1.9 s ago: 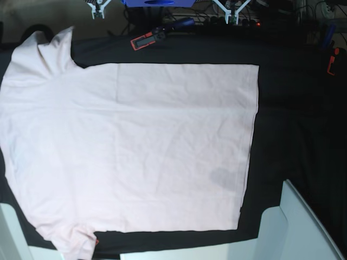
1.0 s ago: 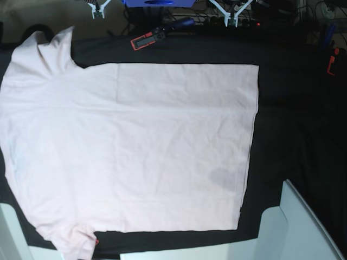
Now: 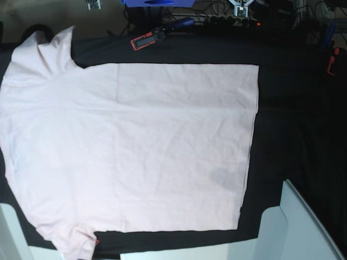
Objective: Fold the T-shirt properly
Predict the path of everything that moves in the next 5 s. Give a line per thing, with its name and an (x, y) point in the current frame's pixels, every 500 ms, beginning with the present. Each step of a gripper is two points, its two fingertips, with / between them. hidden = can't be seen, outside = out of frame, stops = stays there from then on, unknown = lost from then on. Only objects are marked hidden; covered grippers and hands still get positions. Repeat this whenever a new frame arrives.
robot's left gripper: (234, 5)/(234, 5) (245, 26)/(245, 26) (255, 39)/(254, 39) (257, 59)/(257, 59) (263, 62)/(263, 62) (264, 63)/(264, 63) (264, 62)/(263, 62) (264, 62)/(263, 62) (264, 62)/(263, 62) (264, 65)/(263, 65) (271, 66)/(251, 63)
robot's right gripper: outside (63, 7)/(63, 7) (29, 33)/(28, 33) (4, 64)/(3, 64) (24, 60)/(8, 52) (19, 53)/(6, 43) (12, 62)/outside (16, 69)/(2, 57) (25, 73)/(10, 61) (29, 71)/(20, 64) (28, 66)/(27, 65)

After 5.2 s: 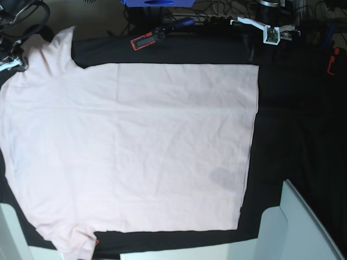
robot's left gripper: (271, 58)/(252, 56) (277, 61)/(259, 63) (262, 60)/(245, 63) (255, 60)/(238, 61) (275, 68)/(259, 72) (260, 71)/(244, 74) (253, 71)/(236, 73) (247, 73)/(243, 74) (245, 73)/(244, 73) (244, 69)/(243, 69) (260, 75)/(259, 75)
robot's right gripper: (28, 66)/(27, 65) (28, 65)/(28, 65) (28, 65)/(28, 65) (28, 65)/(28, 65) (28, 65)/(28, 65) (28, 66)/(28, 65) (28, 66)/(28, 65) (28, 66)/(28, 65) (28, 66)/(27, 65) (15, 63)/(14, 62) (7, 66)/(6, 66)

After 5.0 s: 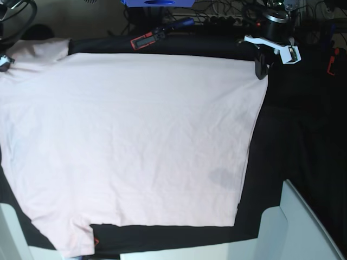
pale pink T-shirt: (120, 139) (119, 142) (117, 147) (115, 154) (114, 160) (113, 164) stops
robot's left gripper: (260, 75)/(259, 75) (260, 79)/(259, 79) (253, 99)/(252, 99) (256, 118)/(255, 118) (255, 125)/(254, 125) (240, 136)/(239, 136) (247, 139)/(238, 142) (265, 160)/(247, 164) (275, 106)/(268, 107) (278, 88)/(278, 88) (278, 88)/(278, 88)
robot's right gripper: (7, 66)/(6, 66) (8, 82)/(7, 82) (4, 99)/(3, 99) (4, 111)/(3, 110) (15, 125)/(14, 124) (13, 135)/(13, 135) (18, 141)/(6, 134) (3, 127)/outside (8, 100)/outside (19, 89)/(7, 80) (15, 87)/(4, 78)

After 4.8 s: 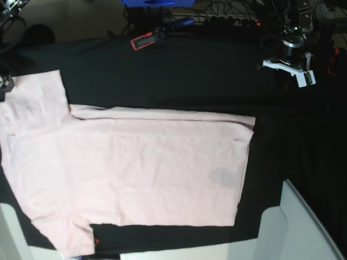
pale pink T-shirt: (113, 164) (113, 164) (113, 164) (114, 166) (116, 168) stops
robot's left gripper: (278, 88)/(278, 88) (278, 88)/(278, 88) (278, 87)/(278, 87) (277, 86)/(277, 86) (277, 85)/(277, 85) (277, 82)/(277, 82) (278, 81)/(278, 81) (277, 77)/(277, 77) (276, 77)/(276, 77) (288, 104)/(271, 108) (261, 129)/(243, 132)
robot's right gripper: (12, 88)/(0, 79) (16, 87)/(9, 81) (16, 81)/(16, 81) (20, 101)/(19, 101) (26, 137)/(25, 137) (34, 163)/(33, 163) (37, 184)/(37, 184) (33, 195)/(33, 195) (37, 206)/(22, 194) (47, 152)/(29, 144) (50, 128)/(28, 124)

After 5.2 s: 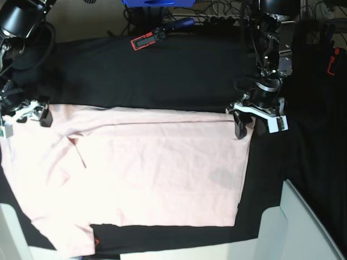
robot's left gripper: (255, 130)/(237, 133) (254, 121)/(237, 125) (252, 128)/(235, 132) (241, 132)/(237, 133) (240, 139)/(239, 139) (236, 150)/(236, 150) (235, 156)/(234, 157) (245, 160)/(244, 160) (244, 159)/(244, 160) (245, 160)/(244, 160) (253, 155)/(244, 159)
robot's right gripper: (50, 124)/(29, 120) (50, 124)/(29, 120) (50, 123)/(29, 119) (50, 123)/(29, 119) (51, 120)/(29, 116) (70, 108)/(48, 108) (93, 110)/(70, 115) (107, 119)/(88, 125) (97, 126)/(97, 126) (99, 134)/(99, 134) (100, 143)/(100, 143)

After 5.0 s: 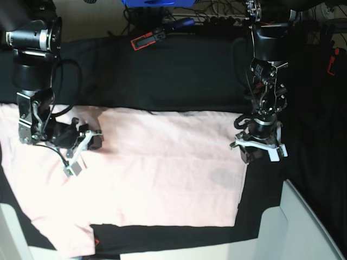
robot's left gripper: (253, 155)/(244, 159) (256, 141)/(246, 144) (266, 115)/(256, 118) (267, 114)/(256, 116) (268, 111)/(258, 113) (267, 112)/(257, 115) (266, 111)/(250, 115) (265, 126)/(248, 131) (263, 120)/(247, 125) (251, 124)/(235, 130) (251, 123)/(235, 129)
robot's right gripper: (100, 143)/(100, 143) (44, 161)/(44, 161) (3, 121)/outside (2, 125)/outside (9, 129)/(5, 107) (14, 127)/(11, 113) (19, 118)/(19, 118) stops

